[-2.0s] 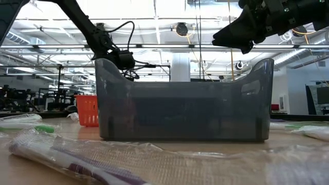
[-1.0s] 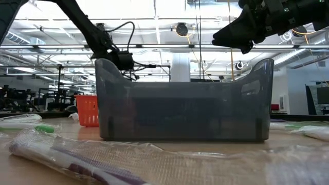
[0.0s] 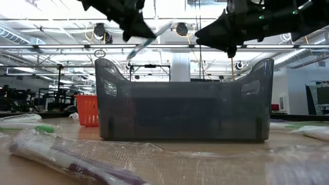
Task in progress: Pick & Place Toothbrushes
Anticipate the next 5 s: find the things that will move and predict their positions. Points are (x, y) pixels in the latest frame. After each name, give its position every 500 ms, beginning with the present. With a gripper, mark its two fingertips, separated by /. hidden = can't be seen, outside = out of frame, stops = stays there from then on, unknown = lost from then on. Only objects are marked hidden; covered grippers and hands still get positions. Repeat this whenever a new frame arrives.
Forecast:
wrapped blue toothbrush: (150, 41) (163, 22) (176, 27) (186, 32) (188, 36) (191, 40) (194, 41) (188, 46) (167, 57) (157, 67) (165, 80)
robot's left gripper: (156, 37)/(156, 37) (169, 17)/(169, 17) (189, 29)/(190, 29) (183, 30)/(184, 30) (191, 29)/(191, 29) (194, 32)/(194, 32) (187, 34)/(190, 29) (165, 21)/(166, 13) stops
robot's right gripper: (194, 41)/(196, 47) (190, 26)/(191, 33) (190, 20)/(190, 27) (189, 31)/(190, 38) (190, 18)/(190, 25) (190, 23)/(190, 24) (191, 21)/(191, 22) (188, 28)/(188, 29) (162, 40)/(162, 41) (155, 47)/(155, 48) (153, 56)/(156, 64)

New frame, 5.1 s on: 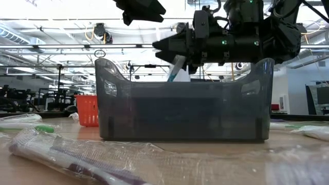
wrapped light green toothbrush: (304, 125) (304, 125) (304, 125) (304, 125) (305, 126) (305, 126) (305, 125) (278, 80) (242, 21) (223, 0) (214, 0)
robot's left gripper: (163, 20)/(165, 13) (163, 20)/(165, 13) (163, 20)/(165, 13) (163, 20)/(165, 13) (165, 16)/(168, 9) (165, 16)/(168, 9) (166, 16)/(168, 9) (167, 12)/(170, 5) (178, 1)/outside outside outside
robot's right gripper: (153, 54)/(156, 62) (174, 32)/(176, 40) (222, 49)/(215, 57) (285, 86)/(270, 93) (328, 128)/(311, 129) outside/(317, 145) (318, 141)/(317, 140) (281, 95)/(281, 95) (233, 2)/(233, 2) (218, 3)/(218, 3) (216, 7)/(216, 7)

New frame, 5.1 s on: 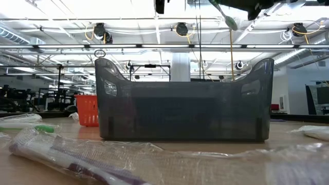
wrapped light green toothbrush: (212, 1) (207, 3) (198, 7) (172, 25) (149, 45) (145, 62) (167, 82) (190, 100) (186, 101) stops
robot's left gripper: outside outside outside (178, 2)/(178, 1) (163, 18)/(163, 17) (162, 35)/(162, 33) (162, 41)/(164, 24) (150, 38)/(150, 20) (69, 70)/(58, 58) (36, 99)/(23, 95) (16, 125)/(2, 124)
robot's right gripper: (214, 8)/(214, 8) (211, 10)/(211, 10) (212, 18)/(212, 21) (220, 33)/(219, 37) (224, 35)/(222, 40) (225, 40)/(223, 44) (226, 42)/(224, 46) (229, 50)/(227, 53) (227, 46)/(225, 50) stops

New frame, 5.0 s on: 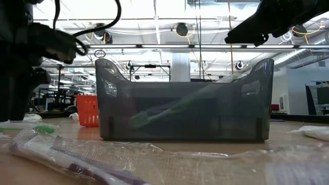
wrapped green and white toothbrush: (19, 127) (20, 126) (35, 105) (94, 27) (158, 2) (164, 2) (166, 2) (170, 7) (180, 22) (178, 42) (175, 62)
robot's left gripper: (16, 125)/(2, 124) (8, 134)/outside (10, 114)/(10, 114) (109, 27)/(109, 27) outside outside outside outside outside (151, 18)/(152, 10) (144, 24)/(147, 16)
robot's right gripper: (227, 44)/(224, 48) (227, 44)/(225, 48) (227, 44)/(225, 48) (225, 41)/(223, 45) (206, 1)/(205, 8) outside outside outside (189, 7)/(189, 9) (181, 40)/(180, 42) (184, 42)/(181, 48)

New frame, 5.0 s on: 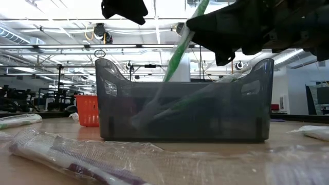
wrapped green and white toothbrush: (175, 62) (183, 87) (190, 107) stops
wrapped green and white toothbrush: (11, 122) (11, 122) (11, 122) (11, 122) (11, 122) (17, 122) (30, 104) (50, 60) (87, 31) (136, 12) (177, 0)
robot's left gripper: (144, 24)/(147, 16) (140, 28)/(142, 20) (92, 54)/(100, 52) (40, 83)/(49, 85) (19, 106)/(30, 108) (11, 125)/(23, 126) (11, 124)/(12, 124) (48, 86)/(48, 86) outside outside outside
robot's right gripper: (184, 42)/(181, 48) (190, 22)/(187, 32) outside/(209, 10) (229, 5)/(217, 18) (230, 2)/(217, 16) (230, 2)/(217, 15) (229, 1)/(217, 15) (230, 2)/(217, 16) outside/(214, 4) outside outside

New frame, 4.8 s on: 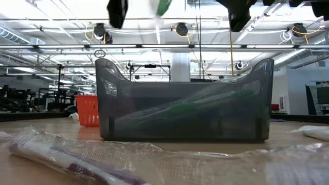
wrapped green and white toothbrush: (166, 0) (194, 0) (179, 0) (190, 2) (201, 4) (203, 4) (181, 39) (180, 50) (192, 78) (205, 92) (205, 92)
robot's right gripper: outside outside outside/(197, 8) outside outside outside (185, 29)/(185, 30) (184, 35)/(183, 41) (185, 29)/(183, 45) (194, 5)/(191, 19) (314, 8)/(270, 28)

